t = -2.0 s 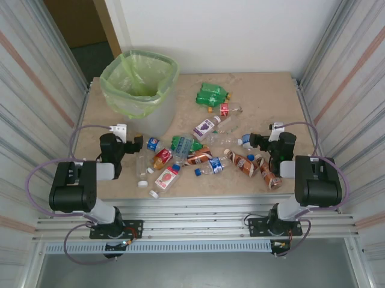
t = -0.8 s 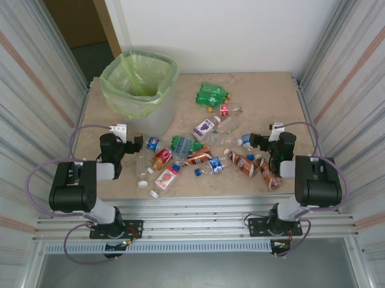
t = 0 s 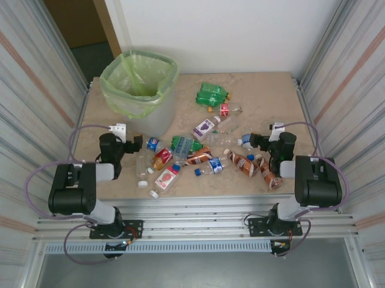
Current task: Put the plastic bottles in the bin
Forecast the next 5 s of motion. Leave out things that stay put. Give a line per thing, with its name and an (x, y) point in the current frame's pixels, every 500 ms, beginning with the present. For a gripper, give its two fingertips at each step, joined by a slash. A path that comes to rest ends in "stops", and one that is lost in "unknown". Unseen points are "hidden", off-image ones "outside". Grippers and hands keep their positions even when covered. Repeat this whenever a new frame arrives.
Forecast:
clear bottle with white cap: (142, 168) (142, 168) (142, 168) (142, 168) (142, 168) (141, 168) (140, 168) (132, 163) (118, 151) (96, 128) (117, 82)
robot's left gripper: (119, 133)/(138, 135) (108, 128)/(130, 128) (104, 140)/(125, 134) (122, 168)/(144, 164) (130, 168)/(147, 165) (134, 164)/(147, 161) (135, 166)/(144, 164) (130, 163)/(138, 161) (111, 152)/(118, 148) (89, 126)/(98, 122) (106, 69)/(115, 67)
robot's right gripper: (254, 133)/(273, 133) (259, 128)/(279, 129) (269, 119)/(290, 123) (275, 126)/(295, 134) (274, 126)/(295, 135) (272, 126)/(293, 134) (271, 126)/(292, 134) (273, 126)/(294, 134) (274, 127)/(296, 135) (275, 126)/(297, 134) (276, 128)/(298, 137)

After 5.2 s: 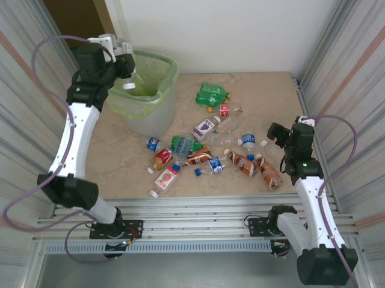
clear bottle with white cap: (126, 64) (143, 66) (155, 77) (156, 83) (156, 85) hidden hidden hidden hidden hidden hidden
robot's left gripper: (121, 59)/(130, 58) (140, 62)/(148, 62) (152, 78)/(159, 78) (157, 87)/(163, 87) (160, 92)/(166, 92) (158, 90)/(167, 89) (148, 71)/(158, 71) (148, 76)/(161, 78) (152, 116)/(169, 121) (168, 144)/(187, 150) (173, 151)/(191, 156)
robot's right gripper: (277, 126)/(298, 136) (276, 127)/(297, 137) (275, 127)/(296, 137) (275, 127)/(296, 137) (275, 127)/(296, 137) (274, 127)/(296, 137) (274, 128)/(295, 137) (276, 128)/(297, 139) (279, 132)/(300, 143) (279, 133)/(300, 145) (281, 134)/(302, 146)

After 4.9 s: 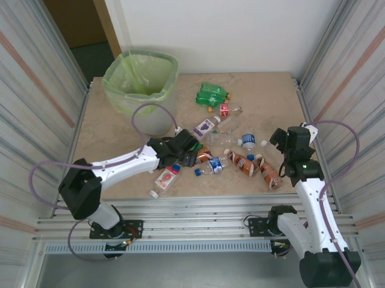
bluish water bottle with blue cap: (182, 151) (183, 151) (185, 151) (186, 151) (187, 145) (180, 122) (164, 86) (152, 73) (144, 76) (138, 79) hidden
robot's left gripper: (172, 150)/(191, 156) (174, 150)/(191, 154) (176, 149)/(191, 153) (178, 148)/(188, 150) (178, 142)/(188, 144) (182, 124)/(192, 128) (164, 87)/(176, 92) (136, 58)/(147, 62) (132, 65)/(142, 68) (134, 78)/(143, 80) (134, 82)/(146, 85)

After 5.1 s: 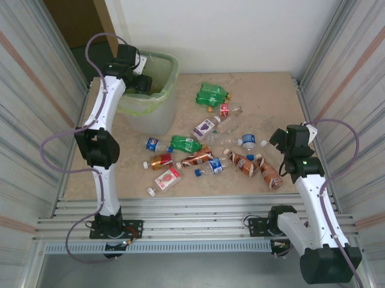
clear bottle with red fruit label: (165, 181) (165, 181) (165, 181) (165, 181) (165, 181) (165, 181) (165, 181) (166, 180) (169, 178) (172, 169) (175, 135)
robot's left gripper: (133, 81)/(146, 85) (130, 74)/(145, 78) (119, 59)/(139, 63) (133, 95)/(157, 105) (152, 141)/(172, 152) (151, 171)/(170, 178) (154, 177)/(172, 184) (156, 179)/(173, 187) (160, 180)/(172, 186) (164, 176)/(176, 182) (169, 149)/(182, 156)

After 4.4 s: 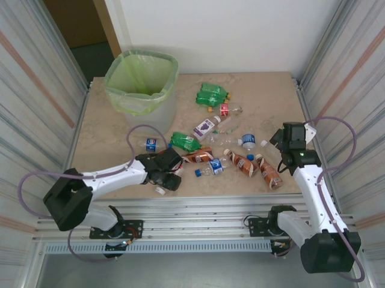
clear bottle with red fruit label: (171, 176) (174, 142) (177, 109) (166, 91) (155, 73) (146, 61) (142, 71) (140, 77) hidden hidden hidden
robot's left gripper: (163, 177)/(175, 183) (168, 157)/(180, 165) (168, 112)/(182, 120) (145, 75)/(162, 80) (134, 55)/(151, 59) (135, 66)/(150, 70) (130, 78)/(144, 82) (127, 84)/(141, 89) (124, 90)/(140, 96) (125, 88)/(143, 94) (123, 75)/(144, 79)

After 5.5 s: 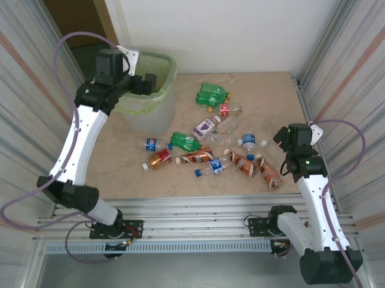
brown coffee bottle: (269, 173) (269, 173) (269, 173) (269, 173) (269, 172) (268, 171) (267, 170) (267, 163) (268, 152) (267, 134) (237, 117)
robot's left gripper: (126, 72)/(151, 78) (126, 88)/(151, 94) (146, 100)/(169, 111) (150, 100)/(172, 111) (150, 100)/(172, 110) (149, 100)/(171, 110) (149, 101)/(171, 111) (149, 101)/(171, 111) (151, 102)/(172, 111) (153, 102)/(174, 111) (165, 104)/(183, 111)
robot's right gripper: (285, 134)/(305, 149) (284, 135)/(304, 149) (275, 153)/(295, 166) (267, 163)/(286, 177) (264, 167)/(282, 179) (262, 169)/(278, 180) (261, 169)/(274, 178) (259, 169)/(271, 177) (262, 154)/(271, 159) (262, 139)/(271, 144) (233, 123)/(240, 124)

